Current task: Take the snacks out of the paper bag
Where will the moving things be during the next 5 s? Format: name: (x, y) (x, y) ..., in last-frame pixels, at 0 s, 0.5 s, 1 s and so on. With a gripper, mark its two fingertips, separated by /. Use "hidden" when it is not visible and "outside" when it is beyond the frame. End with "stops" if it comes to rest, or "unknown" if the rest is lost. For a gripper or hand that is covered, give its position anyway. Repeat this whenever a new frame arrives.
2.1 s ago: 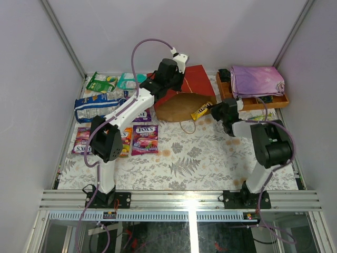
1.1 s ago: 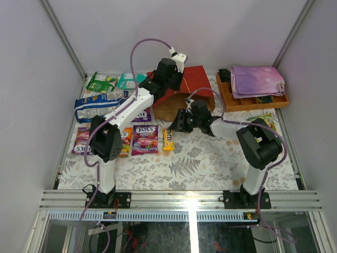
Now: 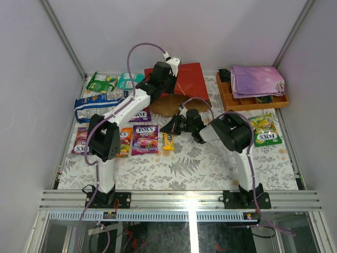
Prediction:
red paper bag: (179, 91) (178, 93) (178, 93) (178, 93) (178, 93) (178, 93) (179, 94) (181, 96) (183, 98) (185, 94) (188, 85)
left gripper: (173, 94)/(171, 94) (173, 92)/(171, 92) (173, 92)/(171, 92) (173, 92)/(171, 92) (173, 92)/(171, 92) (174, 91)/(172, 91) (174, 84)/(172, 84) (177, 74)/(175, 74) (180, 72)/(178, 72) (182, 63)/(179, 71) (167, 48)/(166, 73)
right gripper: (160, 130)/(162, 132) (160, 123)/(162, 125) (161, 136)/(163, 138) (162, 137)/(166, 140) (162, 135)/(168, 139) (161, 133)/(169, 137) (168, 123)/(180, 131) (185, 130)/(193, 138) (188, 126)/(195, 134) (187, 117)/(195, 126) (182, 100)/(190, 109)

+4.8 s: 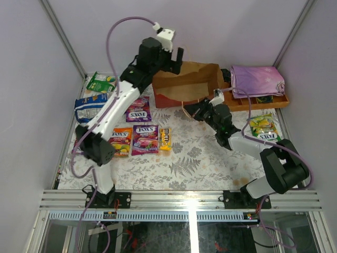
red paper bag: (188, 85) (187, 85) (187, 84) (187, 83) (189, 82) (190, 82) (189, 80) (189, 76) stops
left gripper: (181, 49)/(177, 73) (138, 46)/(143, 72) (143, 60)/(147, 84) (149, 72)/(151, 94) (154, 81)/(155, 102) (159, 90)/(159, 109) (163, 87)/(161, 106) (165, 83)/(164, 101) (159, 84)/(160, 102) (156, 44)/(160, 65) (157, 36)/(160, 58)
right gripper: (184, 106)/(192, 116) (179, 85)/(187, 95) (182, 83)/(188, 92) (187, 85)/(192, 94) (196, 95)/(200, 104) (205, 103)/(208, 113) (206, 100)/(210, 109) (203, 96)/(208, 105) (205, 94)/(211, 103) (218, 55)/(222, 69) (220, 52)/(223, 62)

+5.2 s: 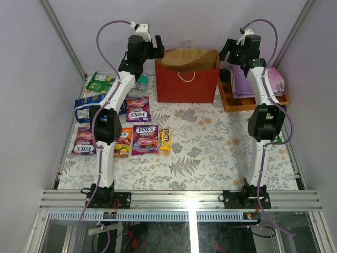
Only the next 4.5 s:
left gripper: (158, 36)/(161, 57) (166, 33)/(166, 56) (162, 38)/(162, 61) (161, 43)/(160, 65) (161, 49)/(160, 67) (161, 54)/(161, 66) (162, 60)/(161, 65) (159, 48)/(161, 60) (153, 30)/(158, 55) (129, 84)/(139, 105)
right gripper: (220, 54)/(222, 61) (217, 49)/(221, 55) (214, 54)/(217, 60) (214, 57)/(216, 62) (215, 58)/(217, 63) (214, 58)/(216, 62) (213, 58)/(215, 62) (213, 54)/(215, 59) (213, 51)/(216, 58) (213, 105)/(216, 115)

